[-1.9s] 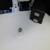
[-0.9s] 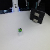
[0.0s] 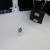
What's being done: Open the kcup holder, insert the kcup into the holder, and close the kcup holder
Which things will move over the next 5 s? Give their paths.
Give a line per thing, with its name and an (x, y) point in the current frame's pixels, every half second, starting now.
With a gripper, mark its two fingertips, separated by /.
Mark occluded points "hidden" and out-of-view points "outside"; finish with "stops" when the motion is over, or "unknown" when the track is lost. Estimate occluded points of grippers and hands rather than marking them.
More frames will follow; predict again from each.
black K-cup holder drawer with grey handle: (38, 12) (38, 12) (38, 12) (38, 12) (38, 12) (38, 12) (38, 13) (37, 14) (37, 15) (37, 16) (37, 17)
robot gripper: (34, 8)/(41, 9) (35, 10)/(42, 12) (35, 12)/(41, 15) (34, 14)/(40, 17) (34, 15)/(40, 17) (35, 14)/(39, 16) (35, 15)/(39, 17) (34, 16)/(39, 18) (33, 18)/(39, 19) (33, 20)/(38, 22) (32, 22)/(38, 25)

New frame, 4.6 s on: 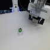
black K-cup holder drawer with grey handle: (37, 17) (36, 18) (36, 19) (36, 19) stops
robot gripper: (32, 21)/(38, 23) (32, 22)/(38, 25) (31, 23)/(38, 27) (30, 24)/(37, 28) (28, 22)/(36, 28) (27, 20)/(32, 28) (25, 20)/(29, 28) (23, 21)/(25, 30) (21, 23)/(21, 32) (20, 25)/(20, 34) (20, 27)/(20, 36)

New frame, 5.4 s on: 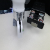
white K-cup with green lid: (21, 31) (23, 32) hidden hidden hidden (22, 30) (23, 29) (24, 27) (25, 25) (29, 19) (32, 14)
black K-cup holder drawer with grey handle: (36, 19) (36, 19) (36, 19) (36, 19) (36, 19) (36, 19) (36, 19) (36, 19) (36, 19) (36, 19) (37, 18)
robot gripper: (20, 27)/(20, 36) (21, 26)/(21, 35) (21, 27)/(22, 34) (21, 28)/(22, 33) (21, 28)/(22, 34) (21, 28)/(23, 34) (22, 26)/(24, 32) (23, 24)/(25, 30) (24, 22)/(26, 27) (28, 16)/(31, 20) (31, 11)/(35, 14)

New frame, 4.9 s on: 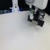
white K-cup with green lid: (32, 15) (34, 13) (35, 11) (36, 11) (38, 10) (37, 12) (38, 11) (37, 11) (37, 13) (37, 14) (37, 15)
robot gripper: (31, 11)/(34, 15) (33, 9)/(36, 12) (34, 8)/(38, 10) (35, 8)/(39, 10) (36, 8)/(40, 9) (36, 9)/(40, 11) (36, 8)/(40, 10) (36, 9)/(39, 11) (36, 11)/(39, 12) (36, 12)/(39, 14) (35, 13)/(40, 15)

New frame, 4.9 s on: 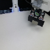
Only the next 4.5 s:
black K-cup holder drawer with grey handle: (37, 18) (37, 18) (37, 18) (37, 18) (37, 18) (37, 18) (37, 18) (37, 17) (37, 16) (37, 14)
robot gripper: (35, 13)/(40, 15) (35, 12)/(41, 14) (34, 9)/(42, 12) (32, 12)/(40, 14) (30, 15)/(38, 18) (31, 20)/(39, 23) (31, 23)/(40, 25) (32, 25)/(39, 25) (33, 24)/(40, 23) (36, 22)/(42, 20)

